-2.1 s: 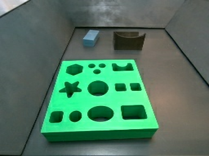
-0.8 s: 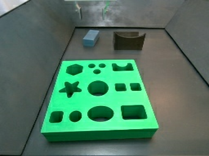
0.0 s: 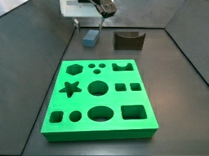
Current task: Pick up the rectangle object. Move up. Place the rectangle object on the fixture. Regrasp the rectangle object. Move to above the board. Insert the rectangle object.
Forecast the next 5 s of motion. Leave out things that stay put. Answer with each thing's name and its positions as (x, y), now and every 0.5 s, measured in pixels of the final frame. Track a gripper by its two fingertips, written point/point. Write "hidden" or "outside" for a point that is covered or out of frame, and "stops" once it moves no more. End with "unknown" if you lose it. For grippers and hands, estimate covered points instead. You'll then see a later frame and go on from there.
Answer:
blue rectangular block: (91, 38) (91, 38) (91, 38) (89, 38) (88, 39) (88, 37) (86, 27) (86, 17) (85, 6) (86, 0) hidden
gripper: (100, 32)/(81, 32) (99, 38)/(81, 38) (99, 44)/(82, 43) (94, 44)/(86, 43) (93, 45)/(85, 45) (92, 43)/(84, 43) (92, 34)/(83, 34) (91, 23)/(83, 23) (90, 8)/(81, 8) outside outside

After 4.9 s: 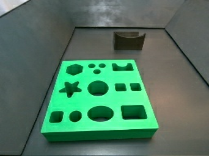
blue rectangular block: hidden hidden hidden (123, 1) (130, 3) (131, 13) (130, 27) (130, 33) (129, 35) stops
gripper: outside outside outside (129, 4)/(119, 5) (138, 4)/(127, 5) (137, 10)/(128, 11) (135, 28)/(126, 28) (135, 35)/(127, 34) (141, 35)/(121, 35) (145, 21)/(124, 20) (148, 8)/(125, 7)

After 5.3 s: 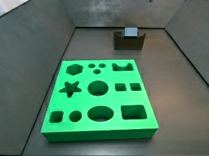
blue rectangular block: (129, 35) (129, 35) (129, 35) (129, 35) (129, 35) (129, 35) (129, 35) (129, 35) (129, 35) (129, 35) (131, 28)
gripper: (151, 1)/outside (150, 2)/outside (148, 2)/outside outside outside outside (142, 5)/(120, 4) (139, 21)/(119, 21) (137, 32)/(119, 33) (138, 35)/(119, 35) (135, 28)/(126, 29)

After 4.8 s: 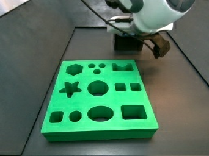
blue rectangular block: (129, 35) (133, 18) (137, 4) hidden hidden hidden hidden hidden hidden (107, 3) (116, 11)
gripper: (133, 34)/(125, 34) (138, 19)/(129, 19) (144, 1)/(134, 1) outside outside outside outside outside outside outside outside

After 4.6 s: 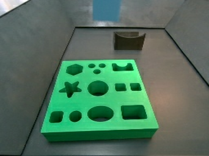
blue rectangular block: (107, 3) (118, 13) (129, 27) (136, 49) (143, 71) (141, 85) (139, 92) (138, 94) (136, 99) (133, 105) (131, 109)
gripper: outside outside (140, 17)/(118, 18) (149, 40)/(126, 42) (154, 63)/(132, 67) (149, 83)/(128, 86) (149, 87)/(129, 90) (147, 90)/(127, 93) (147, 90)/(128, 92) (143, 96)/(124, 98) (140, 110)/(122, 112)

